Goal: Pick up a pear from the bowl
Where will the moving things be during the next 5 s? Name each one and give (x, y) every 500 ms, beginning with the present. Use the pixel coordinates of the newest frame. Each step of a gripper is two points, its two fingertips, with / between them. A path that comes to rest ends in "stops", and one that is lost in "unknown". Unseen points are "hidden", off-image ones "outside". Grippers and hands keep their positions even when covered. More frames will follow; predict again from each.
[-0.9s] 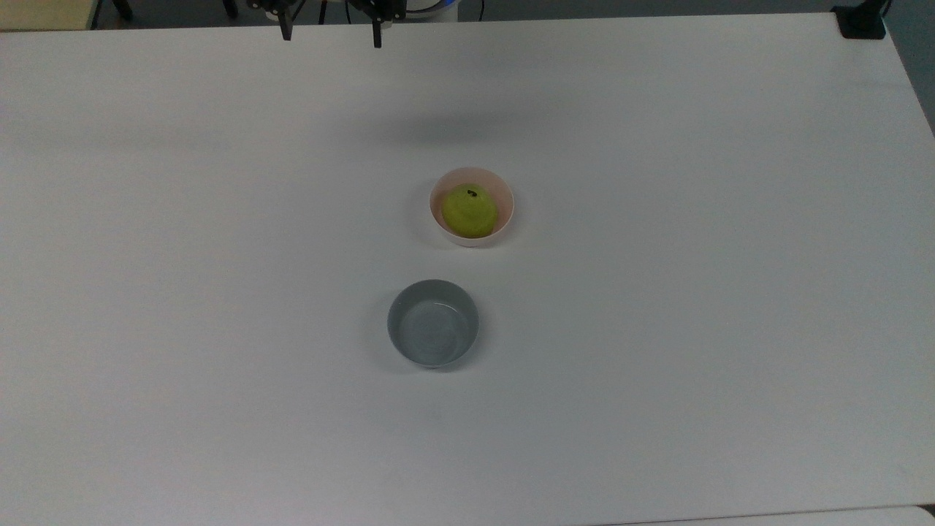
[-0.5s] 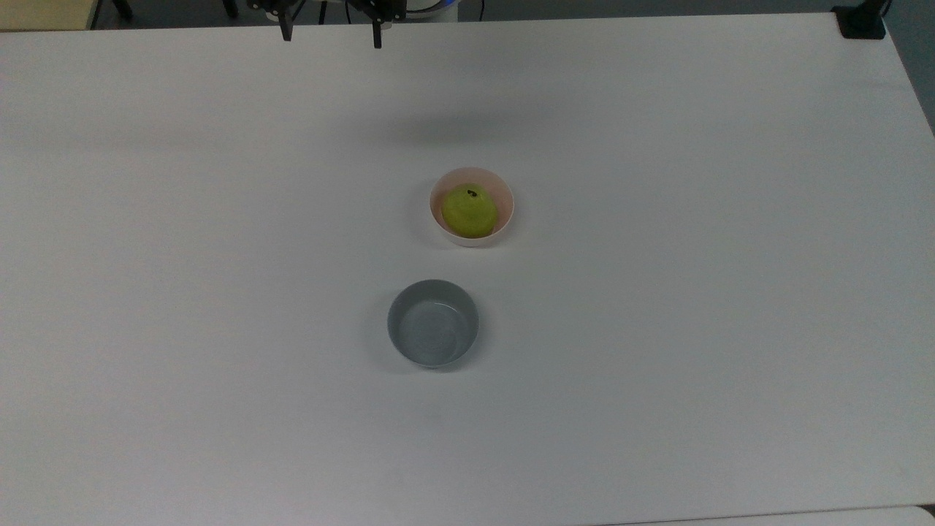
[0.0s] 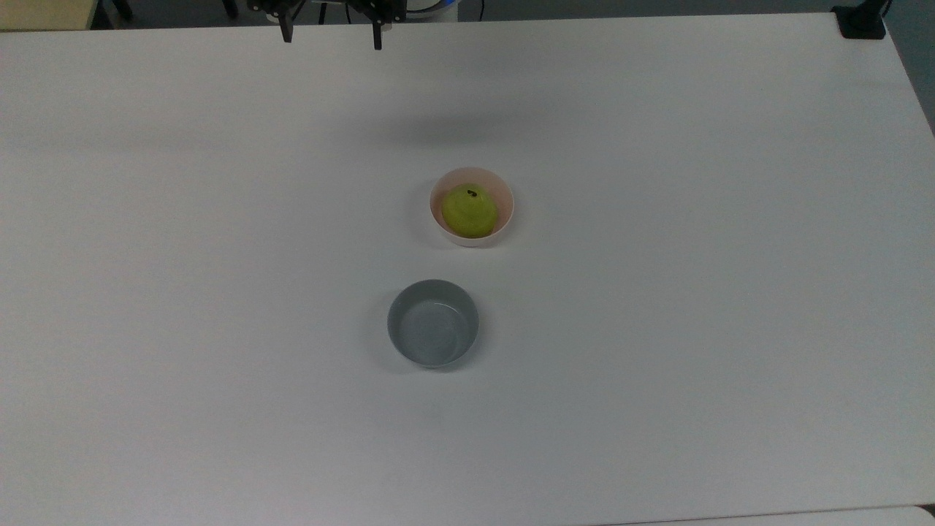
green pear: (470, 210) (470, 210) (470, 210) (470, 210) (470, 210) (470, 210) (471, 211) (471, 211) (470, 202) (456, 178) (412, 157)
gripper: (295, 39)/(377, 46) (306, 42)/(388, 49) (384, 65)/(463, 62) (427, 123)/(500, 114) (442, 187)/(507, 176) (442, 198)/(501, 188) (450, 205)/(494, 197) (455, 204)/(490, 198) (454, 195)/(488, 189) (453, 160)/(490, 154) (392, 144)/(433, 141)

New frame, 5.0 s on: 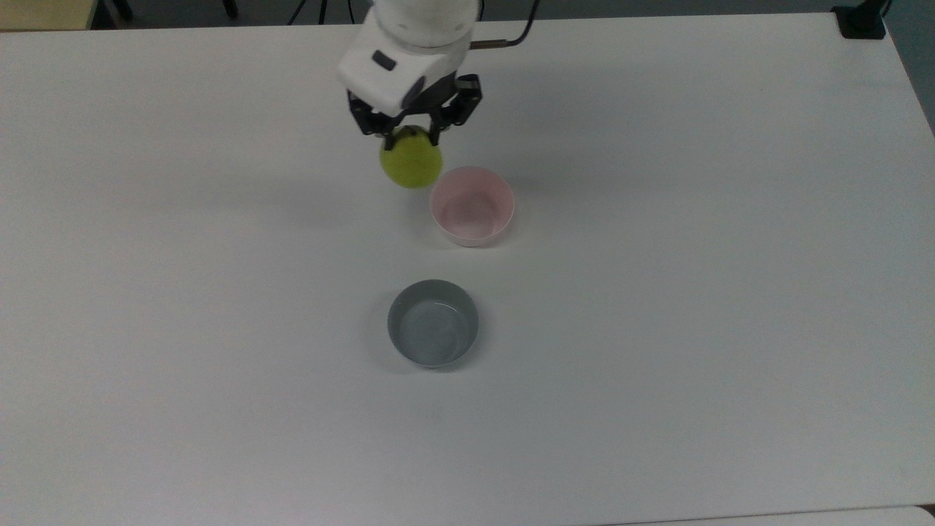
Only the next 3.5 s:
green pear: (411, 156) (285, 175) (279, 207) (276, 210) stops
gripper: (388, 145)/(429, 141) (262, 161)/(304, 160) (255, 195)/(295, 194) (252, 196)/(289, 196) (232, 194)/(293, 195) (283, 162)/(359, 165) (372, 94)/(453, 97) (367, 73)/(449, 76)

